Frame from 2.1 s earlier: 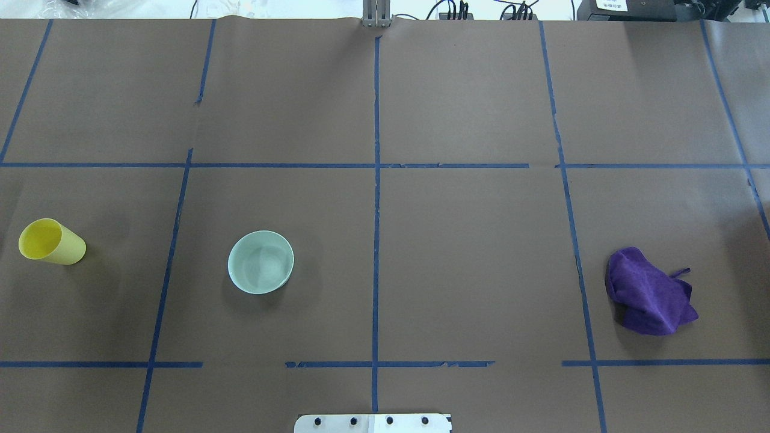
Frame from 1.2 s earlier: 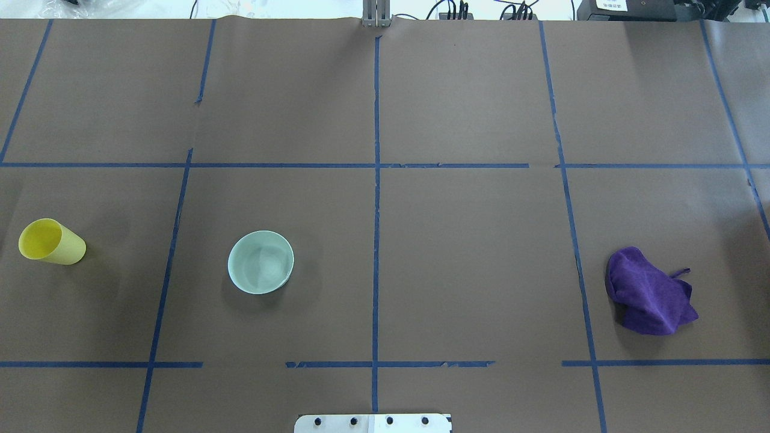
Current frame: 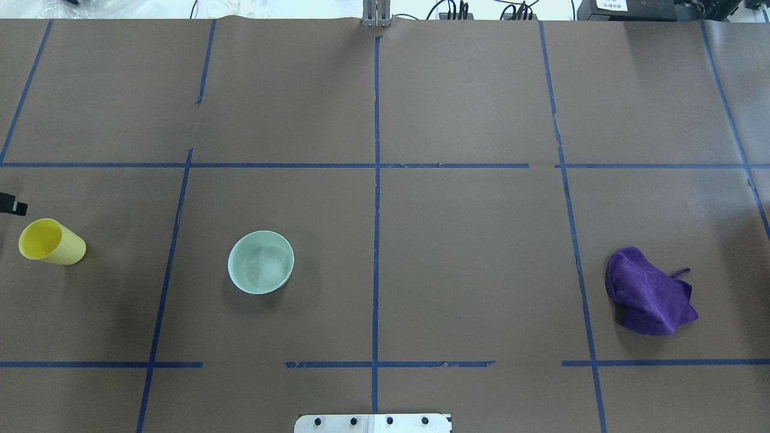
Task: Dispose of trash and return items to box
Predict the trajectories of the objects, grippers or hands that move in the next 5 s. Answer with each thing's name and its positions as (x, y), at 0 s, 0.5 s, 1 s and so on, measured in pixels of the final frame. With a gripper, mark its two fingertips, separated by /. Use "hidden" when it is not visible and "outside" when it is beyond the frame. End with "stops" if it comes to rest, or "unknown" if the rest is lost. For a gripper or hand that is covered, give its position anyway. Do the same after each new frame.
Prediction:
yellow cup: (52, 242) (52, 242) (51, 241) (42, 231) (34, 220) (24, 208) (1, 173) hidden hidden hidden hidden
robot's left gripper: outside/(24, 209) (5, 230)/(47, 234) (14, 236)/(48, 240) (35, 235)/(43, 236) (39, 234)/(40, 234) outside outside outside outside outside outside
robot's right gripper: outside outside outside outside outside outside (715, 204)/(758, 210) (655, 256)/(701, 259) (617, 295)/(663, 294) (616, 310)/(661, 307) (637, 311)/(660, 310)

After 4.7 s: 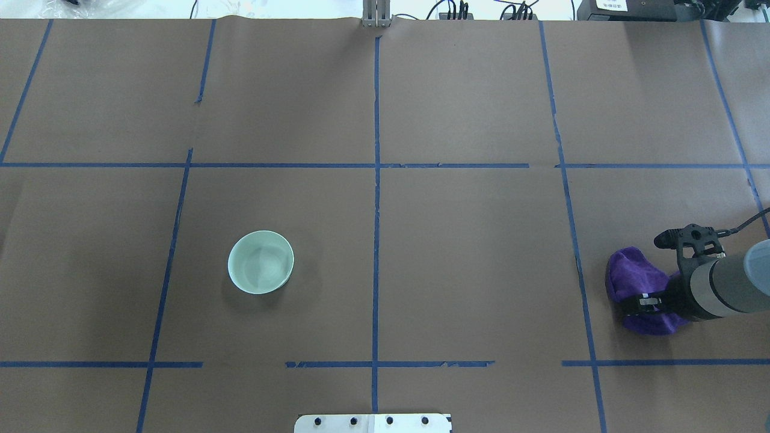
purple cloth: (650, 292) (659, 277) (669, 261) (691, 235) (733, 205) hidden hidden hidden hidden hidden hidden
robot's left gripper: outside outside outside outside outside outside outside outside outside outside outside/(3, 172)
robot's right gripper: (621, 312)/(664, 309) (650, 305)/(658, 305) (671, 280)/(674, 280) (701, 246)/(704, 247) (762, 217)/(765, 217) outside outside outside outside outside outside

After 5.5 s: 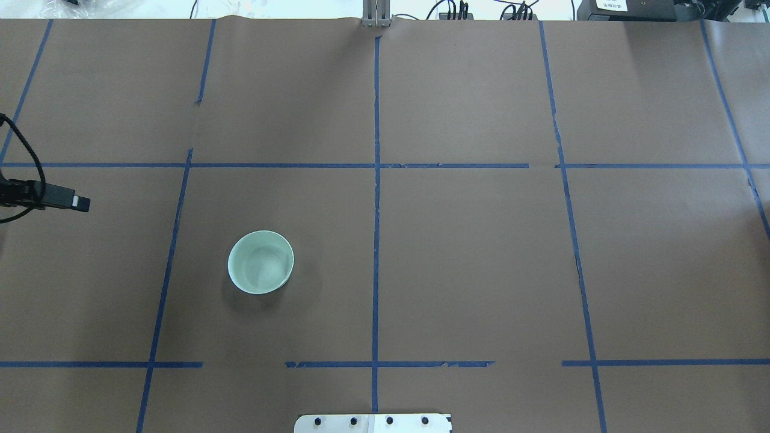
pale green bowl: (261, 262) (261, 262) (261, 262) (261, 262) (264, 261) (265, 259) (242, 225) (191, 186) (98, 155) (41, 138) hidden
robot's left gripper: (51, 203)/(90, 205) (129, 225)/(167, 221) (182, 245)/(221, 238) (213, 259)/(251, 253) (227, 266)/(250, 262) (241, 265)/(242, 265) (218, 233)/(220, 233) (167, 189)/(168, 189) (79, 160)/(81, 160) outside outside

